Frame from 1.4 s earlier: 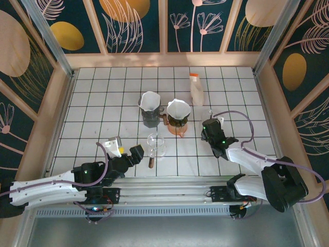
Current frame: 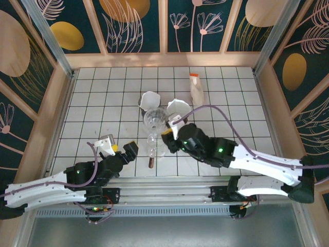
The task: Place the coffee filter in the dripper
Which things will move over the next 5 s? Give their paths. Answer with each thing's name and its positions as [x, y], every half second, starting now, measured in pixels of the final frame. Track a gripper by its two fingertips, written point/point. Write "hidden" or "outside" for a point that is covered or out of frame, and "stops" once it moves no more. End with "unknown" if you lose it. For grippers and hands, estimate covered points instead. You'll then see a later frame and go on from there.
clear glass dripper: [156, 121] [156, 126] [155, 130] stops
robot's right gripper: [163, 133]/[165, 131] [161, 143]/[163, 141] [161, 143]/[163, 141] [161, 144]/[164, 142] [155, 146]/[166, 139] [154, 144]/[165, 137] [158, 141]/[170, 135] [175, 118]/[186, 116] [202, 97]/[207, 97] [196, 87]/[199, 87] [194, 87]/[198, 87]

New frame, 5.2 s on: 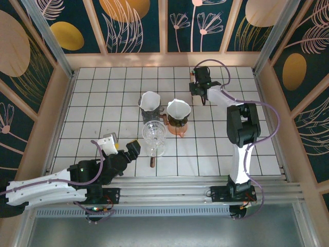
white paper coffee filter: [198, 94] [198, 93] [197, 93] [187, 104] [169, 122] [162, 127] [158, 127] [154, 128] [153, 129] stops
robot's right gripper: [195, 88]/[198, 87] [198, 89]/[198, 89] [206, 83]/[206, 83] [194, 97]/[194, 97] [170, 121]/[171, 121] [165, 119]/[166, 119] [162, 120]/[162, 120] [159, 122]/[159, 122] [158, 124]/[158, 124] [154, 123]/[161, 121] [154, 123]/[166, 118]

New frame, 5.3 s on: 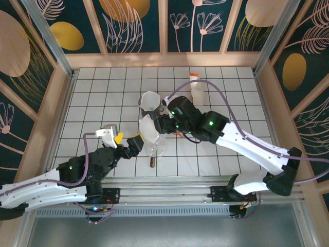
robot's left gripper: [123, 133]/[141, 134] [133, 128]/[145, 127] [133, 128]/[142, 126] [136, 131]/[144, 129] stops
robot's right gripper: [157, 122]/[170, 117] [154, 121]/[167, 116] [154, 123]/[166, 116] [156, 124]/[165, 120] [159, 130]/[167, 126] [158, 130]/[168, 125] [158, 130]/[169, 125] [154, 127]/[166, 122] [154, 130]/[166, 125] stops

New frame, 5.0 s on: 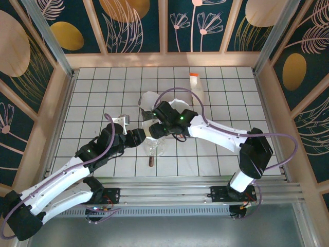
robot's right gripper: [154, 132]/[166, 126] [154, 131]/[166, 125] [156, 124]/[169, 118] [163, 125]/[173, 122] [160, 125]/[172, 121] [161, 124]/[173, 121] [158, 125]/[170, 121] [159, 129]/[172, 125] [158, 134]/[171, 129] [160, 127]/[173, 123] [154, 124]/[167, 119]

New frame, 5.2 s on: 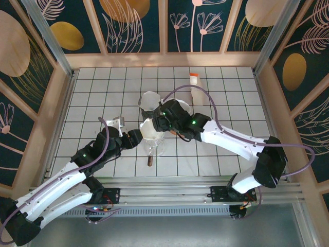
robot's right gripper: [157, 121]/[169, 117] [153, 125]/[166, 120] [153, 130]/[165, 124] [153, 132]/[165, 126] [153, 132]/[165, 125] [155, 126]/[168, 120] [161, 129]/[173, 123] [158, 133]/[171, 127] [155, 135]/[167, 128] [151, 125]/[164, 118] [157, 119]/[169, 114]

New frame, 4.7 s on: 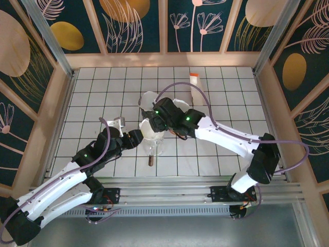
robot's left gripper: [133, 134]/[142, 132] [133, 134]/[142, 132] [134, 134]/[142, 132] [134, 134]/[142, 132] [133, 134]/[143, 131] [131, 135]/[143, 131] [128, 131]/[141, 127] [107, 123]/[123, 116] [86, 117]/[105, 106] [77, 119]/[94, 109] [79, 118]/[96, 110]
robot's right gripper: [154, 122]/[167, 116] [154, 121]/[167, 115] [152, 122]/[165, 116] [151, 131]/[162, 124] [151, 133]/[163, 125] [152, 132]/[164, 124] [153, 129]/[166, 121] [174, 113]/[195, 109] [198, 113]/[217, 115] [197, 115]/[216, 118] [199, 113]/[218, 116]

